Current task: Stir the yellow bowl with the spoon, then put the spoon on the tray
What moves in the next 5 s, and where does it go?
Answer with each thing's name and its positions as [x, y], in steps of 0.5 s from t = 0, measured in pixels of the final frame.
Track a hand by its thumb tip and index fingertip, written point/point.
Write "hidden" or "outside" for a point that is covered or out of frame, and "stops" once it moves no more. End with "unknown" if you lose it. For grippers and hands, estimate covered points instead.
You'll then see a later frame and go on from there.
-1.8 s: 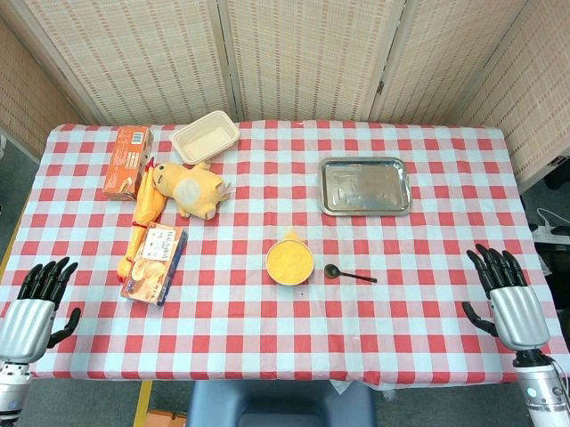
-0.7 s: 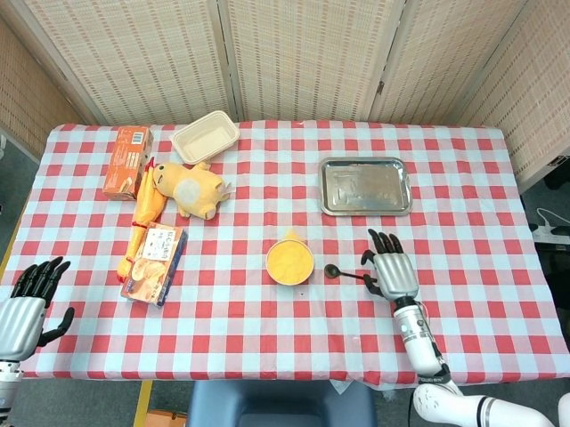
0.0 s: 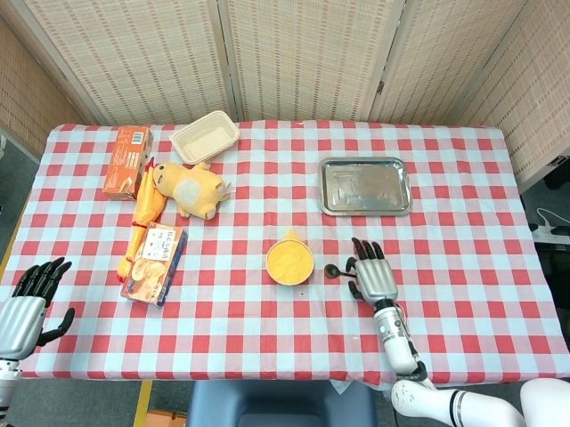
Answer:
black spoon: [347, 275] [347, 275] [347, 276] [347, 274] [338, 256] [316, 248] [299, 252] stops
right robot hand: [351, 282]/[347, 270] [346, 278]/[345, 270] [343, 278]/[342, 272] [342, 276]/[342, 271] [332, 259]/[332, 254] [310, 250]/[309, 244] [294, 254]/[292, 245] [304, 252]/[301, 240] [324, 243]/[322, 233] [323, 243]/[321, 236] [321, 243]/[320, 237]

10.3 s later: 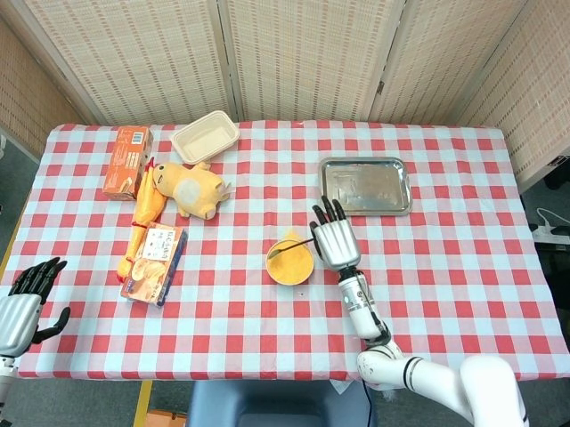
black spoon: [293, 246] [295, 248] [297, 254] [297, 251] [296, 249] [300, 250] [305, 254] [308, 257] [309, 255] [314, 261] [311, 257]
right robot hand: [315, 242]/[313, 236] [313, 242]/[310, 236] [313, 249]/[310, 243] [312, 246]/[310, 241] [312, 244]/[309, 238] [317, 244]/[315, 238] [323, 248]/[320, 242] [325, 250]/[322, 245] [325, 248]/[323, 243] [332, 255]/[329, 249] [326, 251]/[324, 245]

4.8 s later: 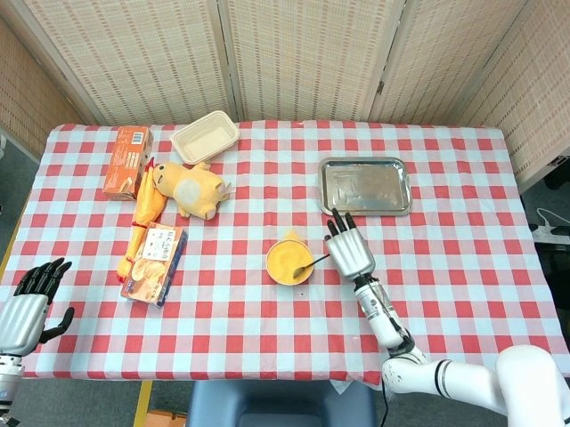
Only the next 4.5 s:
black spoon: [315, 262] [304, 251] [301, 244] [297, 252] [302, 253] [311, 240] [349, 205] [357, 203] stops
right robot hand: [331, 255]/[329, 249] [319, 245]/[316, 239] [318, 239]/[315, 233] [312, 247]/[310, 242] [319, 247]/[316, 242] [333, 236]/[331, 230] [371, 205]/[370, 197] [377, 203]/[379, 191] [387, 222]/[388, 189] [430, 313]/[422, 264]

